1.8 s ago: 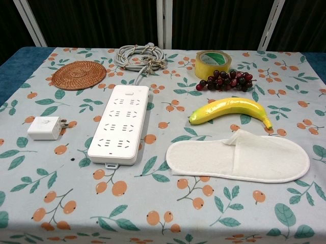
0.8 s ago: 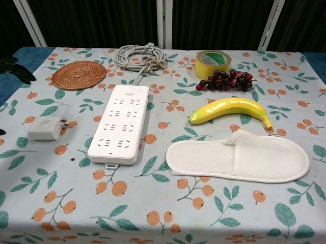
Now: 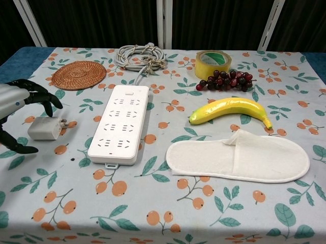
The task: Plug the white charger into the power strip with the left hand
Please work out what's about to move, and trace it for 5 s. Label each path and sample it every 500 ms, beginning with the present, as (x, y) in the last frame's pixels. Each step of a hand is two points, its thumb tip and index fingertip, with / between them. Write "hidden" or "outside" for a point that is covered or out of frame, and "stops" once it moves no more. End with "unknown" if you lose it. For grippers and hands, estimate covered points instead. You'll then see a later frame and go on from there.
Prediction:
white charger: (45, 128) (44, 126) (42, 127) (42, 127) (38, 121) (29, 109) (39, 110) (51, 112) (54, 111) stops
left robot hand: (38, 150)/(62, 108) (40, 153)/(63, 112) (38, 149)/(60, 109) (40, 142)/(52, 113) (38, 131)/(42, 112) (24, 118)/(35, 101) (29, 119)/(45, 105) (41, 120)/(60, 106) (48, 116)/(70, 102) (54, 115)/(75, 94) (56, 117)/(71, 96)

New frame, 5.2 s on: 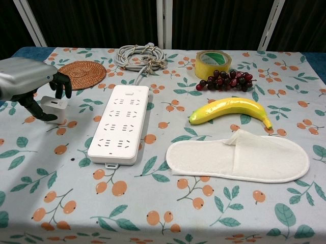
white charger: (54, 110) (53, 110) (53, 107) (74, 93) (119, 85) (121, 94) (122, 99) (121, 100) (120, 100) (119, 101) (119, 103)
left robot hand: (57, 118)/(69, 98) (55, 116)/(63, 99) (55, 112)/(60, 97) (77, 98)/(80, 83) (121, 89)/(123, 73) (123, 98)/(126, 83) (123, 103)/(127, 88) (122, 104)/(126, 89) (121, 105)/(125, 89) (121, 106)/(123, 90) (120, 107)/(123, 92)

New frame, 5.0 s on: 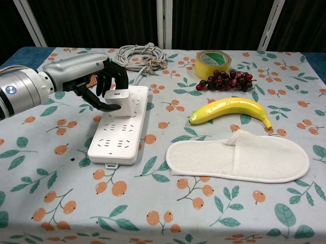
left robot hand: (120, 107)/(123, 92) (121, 109)/(124, 93) (120, 111)/(123, 93) (116, 111)/(126, 91) (114, 112)/(133, 92) (121, 78)/(137, 55) (134, 45)/(132, 52) (147, 48)/(141, 58) (154, 55)/(147, 64) (152, 59)/(146, 68) (145, 58)/(139, 67)

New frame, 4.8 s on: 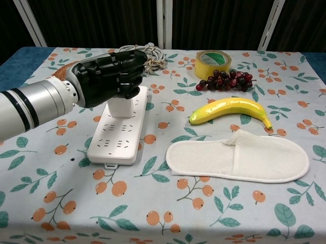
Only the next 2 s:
left robot hand: (146, 57)/(140, 66) (144, 59)/(138, 68) (139, 50)/(133, 59) (104, 23)/(104, 36) (60, 7)/(67, 24)

